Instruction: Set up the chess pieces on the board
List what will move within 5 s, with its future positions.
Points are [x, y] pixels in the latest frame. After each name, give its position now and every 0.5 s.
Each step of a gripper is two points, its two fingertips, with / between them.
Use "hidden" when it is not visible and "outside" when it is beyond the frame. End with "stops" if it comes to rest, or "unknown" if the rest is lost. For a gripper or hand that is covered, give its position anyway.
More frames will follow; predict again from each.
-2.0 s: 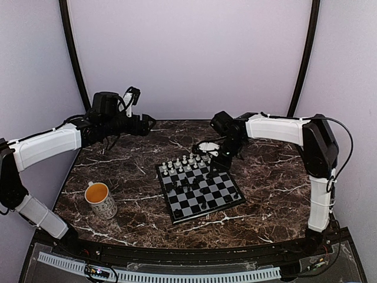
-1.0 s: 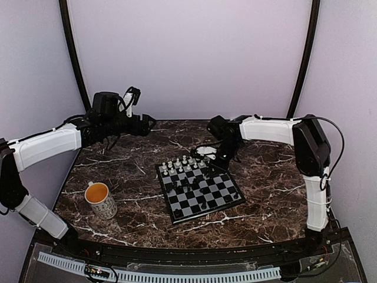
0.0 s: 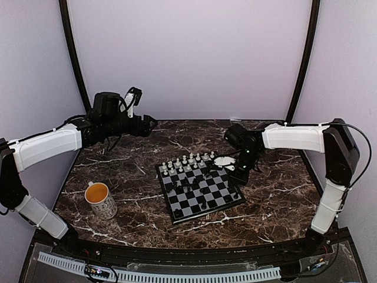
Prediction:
black pawn: [195, 181] [195, 181] [195, 181] [195, 181] [195, 181] [195, 181] [195, 181] [195, 181] [195, 181] [195, 181] [210, 182]
robot's left gripper: [140, 119]/[157, 123] [140, 119]/[158, 123] [140, 119]/[159, 124] [162, 122]/[176, 114] [205, 77]/[207, 54] [188, 96]/[198, 82] [145, 109]/[165, 108] [139, 110]/[159, 110] [141, 111]/[161, 111] stops
robot's right gripper: [230, 185]/[231, 184] [231, 187]/[231, 186] [232, 190]/[233, 184] [223, 172]/[225, 165] [202, 170]/[204, 164] [194, 176]/[195, 170] [195, 180]/[196, 175] [194, 182]/[195, 178] [192, 179]/[193, 174] [191, 179]/[191, 176] [199, 174]/[200, 172]

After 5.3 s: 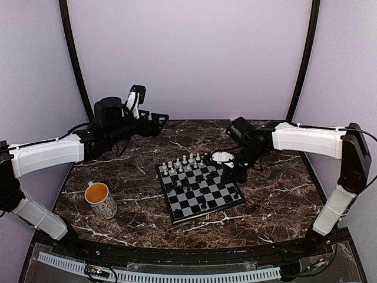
black pawn: [223, 183] [223, 187] [223, 190] stops
robot's left gripper: [149, 113]/[168, 117] [152, 117]/[171, 121] [153, 117]/[173, 122] [154, 116]/[173, 121] [154, 116]/[173, 121] [158, 115]/[178, 121] [184, 147]/[190, 150] [183, 170]/[188, 172] [185, 175]/[189, 177] stops
robot's right gripper: [222, 183]/[222, 181] [221, 189]/[222, 186] [223, 190]/[223, 188] [224, 191]/[224, 188] [224, 192]/[225, 188] [224, 182]/[225, 176] [260, 153]/[266, 147] [263, 154]/[269, 148] [258, 157]/[263, 150] [256, 158]/[262, 151] [255, 159]/[261, 152]

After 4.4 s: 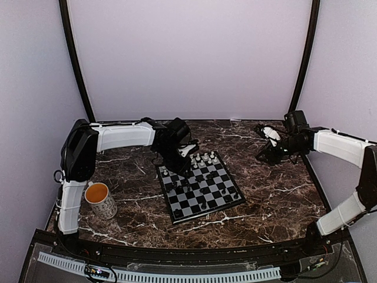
black pawn: [186, 180] [186, 180] [189, 178] [191, 176] [194, 173] [202, 180] [211, 186] [214, 191] stops
robot's left gripper: [186, 176]/[190, 177] [185, 177]/[187, 179] [185, 178]/[187, 178] [186, 177]/[187, 178] [195, 173]/[196, 174] [211, 186]/[212, 187] [217, 188]/[218, 189] [217, 192]/[218, 193] [216, 192]/[219, 194] [215, 186]/[221, 192] [182, 166]/[189, 171]

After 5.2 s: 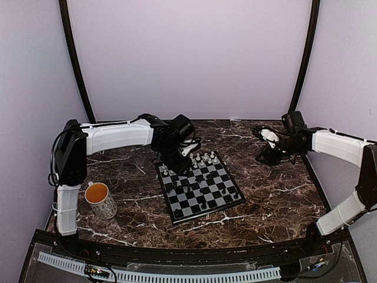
black pawn: [183, 182] [183, 182] [184, 178] [186, 176] [202, 186] [205, 192] [207, 194] stops
robot's left gripper: [181, 170]/[187, 175] [181, 176]/[186, 180] [183, 181]/[184, 182] [186, 175]/[188, 176] [207, 187]/[208, 188] [210, 191]/[211, 193] [210, 193]/[211, 195] [210, 194]/[211, 195] [209, 193]/[211, 196] [206, 185]/[210, 189] [198, 185]/[204, 190]

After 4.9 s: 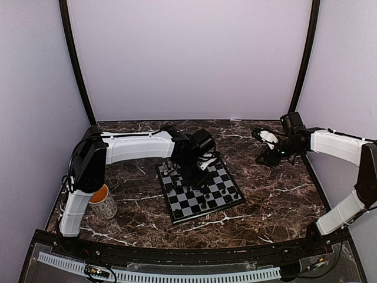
black pawn: [196, 187] [196, 187] [196, 187] [194, 171] [193, 158] [191, 161] [191, 161] [191, 161] [192, 161] [194, 164] [196, 185]
robot's left gripper: [198, 185]/[205, 190] [198, 186]/[204, 190] [198, 189]/[202, 192] [197, 187]/[200, 189] [191, 153]/[193, 156] [189, 160]/[191, 163] [189, 160]/[191, 163] [189, 160]/[192, 163] [188, 159]/[192, 165] [164, 129]/[177, 142] [145, 120]/[161, 127]
robot's right gripper: [256, 161]/[262, 153] [256, 161]/[262, 153] [256, 161]/[262, 153] [255, 158]/[261, 151] [218, 137]/[222, 134] [198, 154]/[201, 155] [194, 157]/[196, 158] [192, 159]/[193, 160] [192, 161]/[192, 161] [193, 164]/[193, 163] [189, 190]/[189, 189]

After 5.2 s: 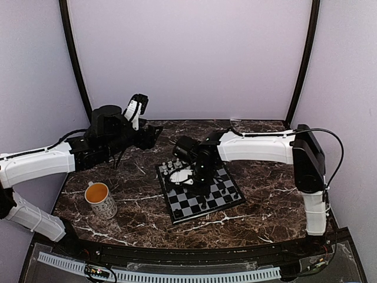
robot's left gripper: [146, 121]/[162, 128] [147, 124]/[163, 130] [149, 125]/[165, 132] [149, 127]/[165, 134] [155, 130]/[170, 137] [178, 161]/[185, 167] [189, 170]/[195, 175] [181, 165]/[189, 168] [176, 166]/[184, 169] [174, 167]/[182, 170] [178, 164]/[186, 166]
robot's right gripper: [195, 195]/[195, 193] [199, 198]/[199, 196] [200, 199]/[200, 196] [201, 199]/[201, 194] [203, 171]/[205, 163] [231, 162]/[234, 156] [231, 163]/[233, 157] [219, 171]/[221, 164] [215, 176]/[215, 168] [212, 177]/[212, 172] [216, 171]/[216, 167]

